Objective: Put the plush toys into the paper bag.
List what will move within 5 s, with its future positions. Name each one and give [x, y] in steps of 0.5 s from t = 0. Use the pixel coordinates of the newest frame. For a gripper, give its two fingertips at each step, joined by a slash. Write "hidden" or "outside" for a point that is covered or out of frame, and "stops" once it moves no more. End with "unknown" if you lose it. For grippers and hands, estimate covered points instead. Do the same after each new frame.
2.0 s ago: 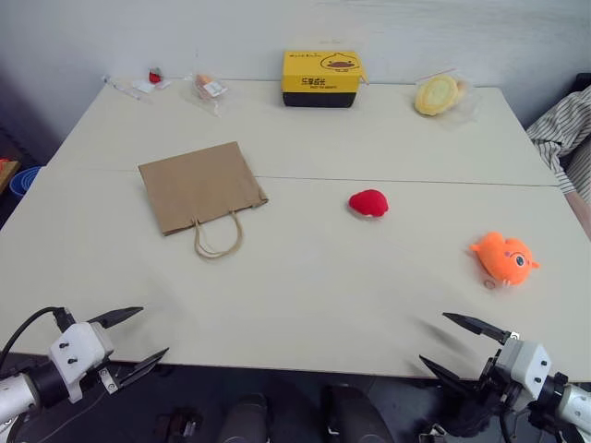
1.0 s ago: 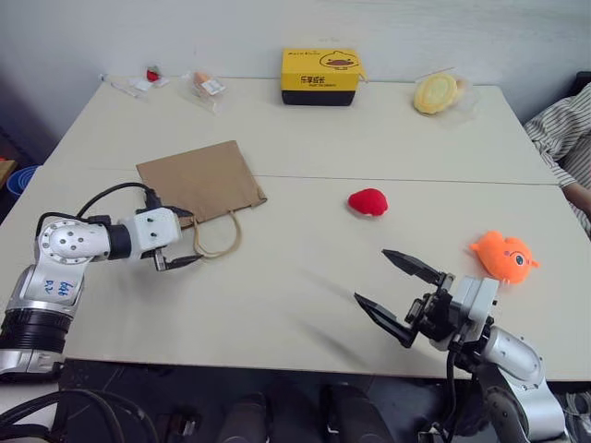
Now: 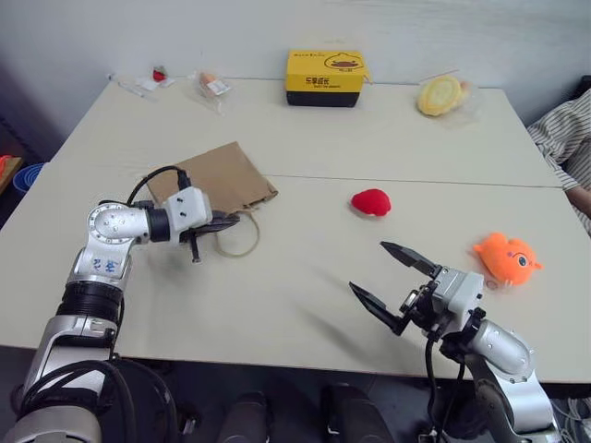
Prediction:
brown paper bag: [211, 186] [266, 238] [264, 244] [261, 249] [260, 250] [264, 249] [267, 252] [270, 255] [269, 255] [264, 251] [262, 253]
orange plush fish: [504, 258] [504, 258] [501, 254] [499, 251] [499, 251] [500, 252] [503, 253] [506, 255] [487, 251] [436, 240] [331, 255]
left gripper: [237, 216]/[240, 220] [303, 212]/[304, 216] [299, 203]/[300, 207] [295, 194]/[295, 197] [295, 198]/[295, 201] [302, 208]/[303, 212] [307, 215]/[308, 219] [313, 222]/[314, 225] [312, 222]/[313, 226] [306, 217]/[307, 221] [309, 214]/[310, 218]
right gripper: [380, 243]/[349, 282] [322, 240]/[312, 258] [299, 247]/[293, 258] [275, 254]/[274, 258] [278, 247]/[278, 254] [326, 236]/[315, 252] [413, 234]/[391, 253] [500, 232]/[466, 255] [500, 236]/[476, 253] [442, 236]/[431, 246] [333, 251]/[327, 263]

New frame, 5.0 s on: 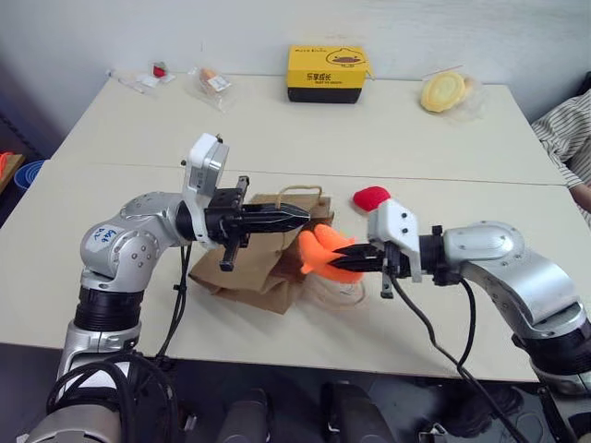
brown paper bag: [262, 253] [267, 258] [258, 266] [258, 268] [248, 275] [234, 275] [224, 270] [222, 270] [221, 269] [215, 252] [214, 243]
orange plush fish: [331, 255] [305, 262] [280, 259] [276, 259] [268, 269] [254, 272] [244, 267] [242, 266] [242, 264] [235, 249] [234, 240]
red plush toy: [370, 200] [370, 200] [366, 197] [366, 197] [370, 199] [369, 199] [365, 197] [358, 194] [321, 264] [250, 270] [239, 265]
left gripper: [309, 214]/[310, 218] [318, 215]/[319, 219] [318, 223]/[319, 227] [306, 222]/[306, 226] [263, 237]/[263, 241] [245, 234]/[245, 238] [237, 225]/[237, 229] [233, 225]/[234, 229] [232, 215]/[232, 219] [252, 211]/[253, 215] [260, 209]/[261, 213]
right gripper: [333, 251]/[327, 263] [301, 247]/[297, 258] [283, 244]/[280, 258] [301, 236]/[295, 272] [420, 248]/[398, 282] [436, 232]/[408, 263] [381, 185]/[358, 213] [367, 189]/[356, 202] [332, 258]/[325, 274] [259, 264]/[253, 278] [245, 258]/[241, 272]

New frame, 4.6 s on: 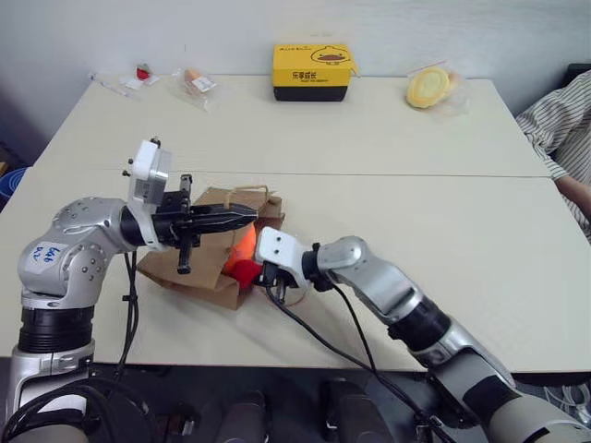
brown paper bag: [213, 248] [214, 241] [215, 236] [222, 237] [238, 247] [233, 248] [229, 249] [231, 248] [254, 239] [291, 225] [329, 210]
orange plush fish: [233, 246] [234, 238] [236, 233] [241, 234] [260, 238] [253, 239] [248, 240] [249, 239] [270, 229] [304, 216] [339, 203]
red plush toy: [245, 272] [238, 263] [234, 256] [242, 258] [266, 264] [259, 264] [253, 265] [255, 264] [272, 255] [301, 241] [331, 228]
left gripper: [257, 212]/[258, 216] [261, 209]/[262, 212] [263, 206]/[264, 210] [257, 202]/[258, 205] [252, 166]/[253, 171] [250, 176]/[250, 181] [248, 185]/[248, 189] [248, 185]/[248, 189] [257, 182]/[258, 187] [274, 179]/[275, 183] [290, 175]/[291, 179]
right gripper: [252, 265]/[248, 279] [243, 256]/[239, 271] [245, 245]/[240, 265] [290, 242]/[282, 273] [318, 285]/[317, 288] [321, 268]/[322, 272] [322, 252]/[324, 257] [314, 244]/[315, 247] [330, 222]/[331, 225] [352, 197]/[352, 200] [373, 172]/[373, 175]

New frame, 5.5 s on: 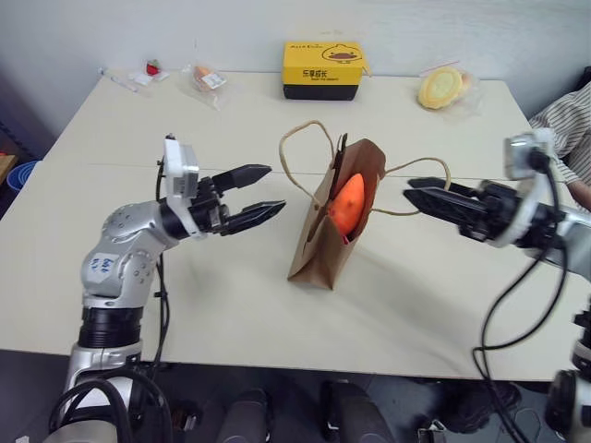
brown paper bag: [336, 212] [338, 213] [339, 213] [328, 211] [329, 207] [327, 210] [322, 224] [316, 238] [330, 245] [325, 234] [321, 234]
orange plush fish: [345, 205] [347, 206] [348, 206] [338, 202] [337, 200] [339, 202] [343, 217] [346, 233] [353, 244] [343, 232] [341, 232]
red plush toy: [337, 234] [339, 234] [339, 232] [324, 228] [321, 228] hidden hidden hidden hidden hidden hidden
left gripper: [272, 168]/[286, 202] [256, 220]/[272, 262] [282, 226]/[307, 268] [300, 216]/[327, 256] [302, 212]/[324, 240] [300, 220]/[313, 233] [286, 226]/[294, 235] [272, 233]/[275, 237] [275, 241]/[278, 246] [267, 224]/[271, 230] [250, 224]/[255, 245]
right gripper: [407, 182]/[403, 193] [412, 268]/[405, 285] [348, 261]/[347, 265] [313, 262]/[313, 266] [305, 268]/[304, 272] [330, 274]/[329, 277] [366, 275]/[365, 278] [402, 275]/[401, 279] [468, 292]/[467, 296] [457, 292]/[456, 296] [438, 281]/[434, 293]

